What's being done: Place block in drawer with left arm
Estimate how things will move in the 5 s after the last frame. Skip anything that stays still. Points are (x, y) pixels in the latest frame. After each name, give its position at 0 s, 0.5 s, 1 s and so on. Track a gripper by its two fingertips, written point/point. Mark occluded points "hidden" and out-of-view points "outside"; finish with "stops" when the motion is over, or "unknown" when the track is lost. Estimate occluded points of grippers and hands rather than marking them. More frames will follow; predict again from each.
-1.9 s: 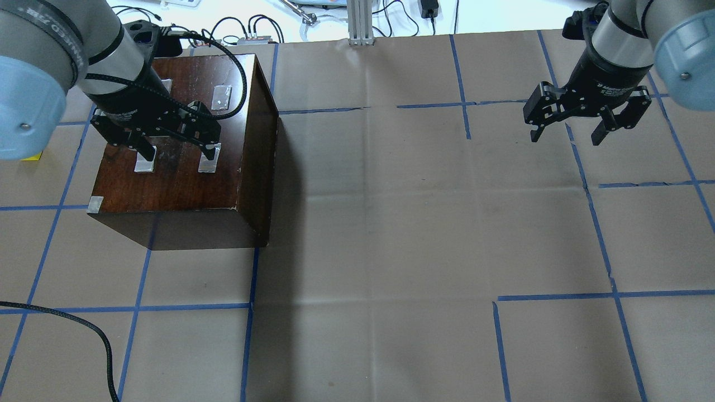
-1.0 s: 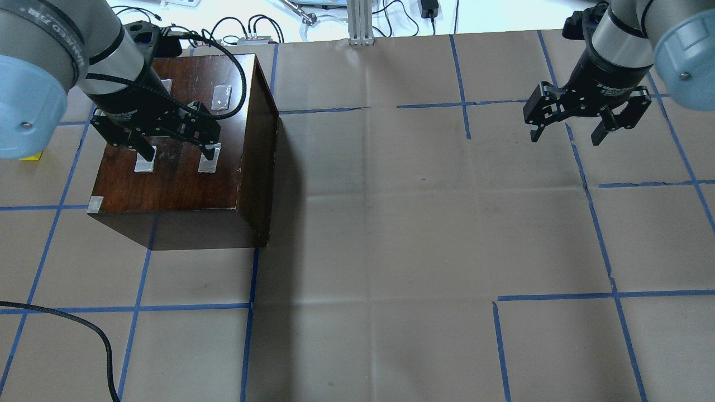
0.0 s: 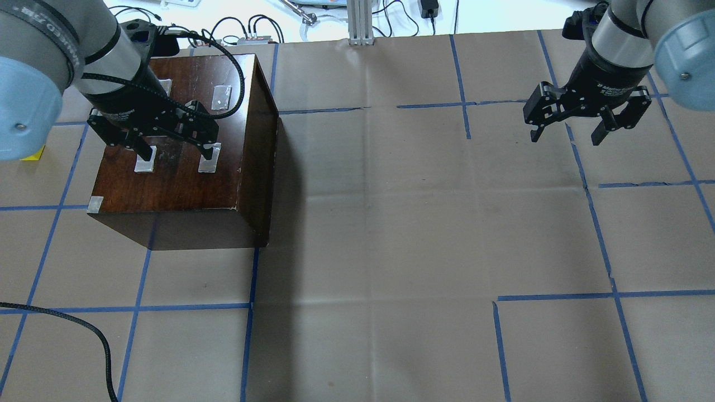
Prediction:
robot's left gripper: (153, 156)/(208, 153) (137, 153)/(192, 150) (78, 150)/(127, 147) (43, 162)/(87, 154) (59, 152)/(95, 146) (68, 150)/(101, 144) (79, 144)/(110, 136) (84, 146)/(114, 138) (88, 149)/(117, 141) (90, 152)/(119, 144) (89, 157)/(118, 148)

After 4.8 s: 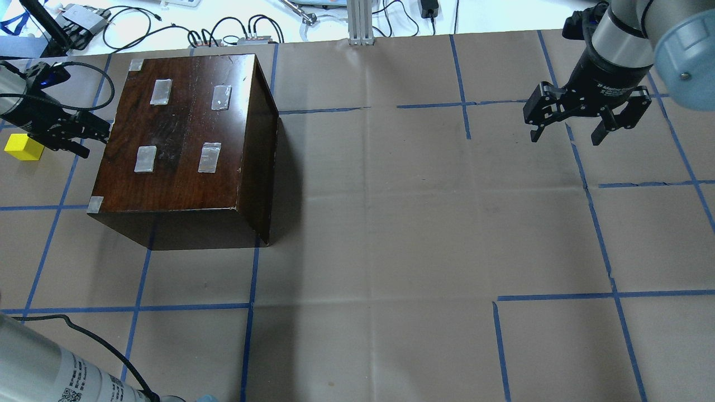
light wooden drawer: hidden (159, 150) (141, 151) (127, 153) (116, 153) (106, 153) (99, 153) (94, 153) stops
robot's left gripper: (89, 155)/(118, 147) (81, 159)/(111, 152) (56, 166)/(89, 159) (39, 172)/(72, 163) (27, 175)/(59, 167) (17, 174)/(49, 167) (9, 172)/(41, 167) (2, 174)/(34, 170) outside/(23, 164) outside/(4, 148) outside/(11, 137)

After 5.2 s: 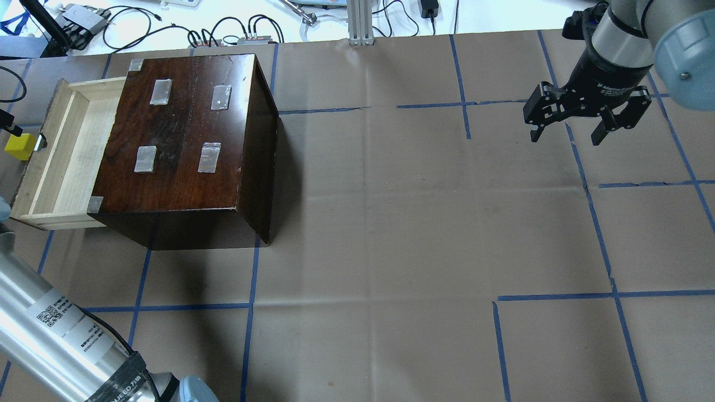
yellow block: (21, 146) (21, 146) (21, 146) (21, 146) (19, 146) (12, 142) hidden (8, 123) (60, 133) (78, 143) (85, 151)
robot's left gripper: outside/(21, 132) (13, 133)/(43, 132) (22, 139)/(50, 140) (13, 143)/(43, 144) (10, 151)/(37, 153) (3, 149)/(21, 150) outside outside/(13, 134) (57, 145)/(78, 144) (74, 156)/(93, 155) (79, 160)/(98, 158)

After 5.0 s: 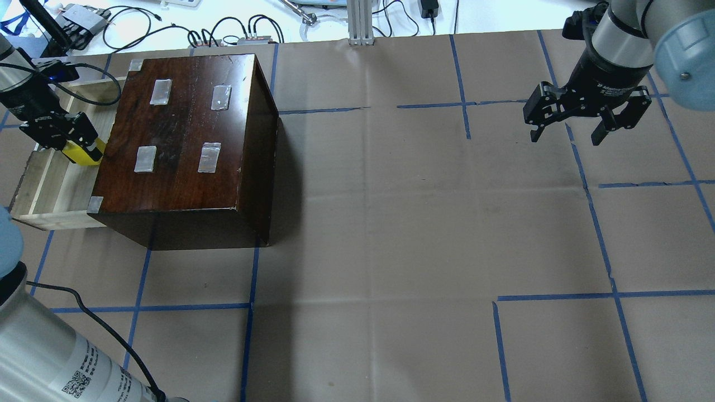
robot's left gripper: (78, 160)/(98, 158) (80, 161)/(100, 158) (63, 154)/(97, 149) (30, 126)/(73, 123) (77, 123)/(130, 119) (148, 150)/(205, 143) (173, 158)/(231, 154) (184, 150)/(239, 148) stops

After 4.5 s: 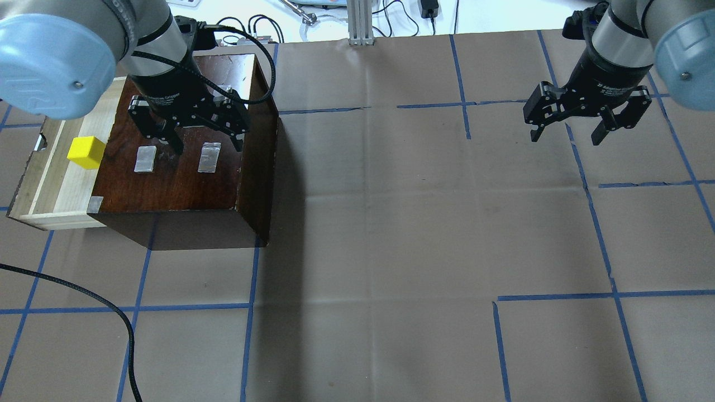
robot's left gripper: (185, 153)/(239, 149) (180, 153)/(233, 147) (179, 153)/(232, 146) (178, 152)/(232, 145) (178, 152)/(232, 145) (178, 148)/(231, 141) (174, 144)/(228, 137) stops

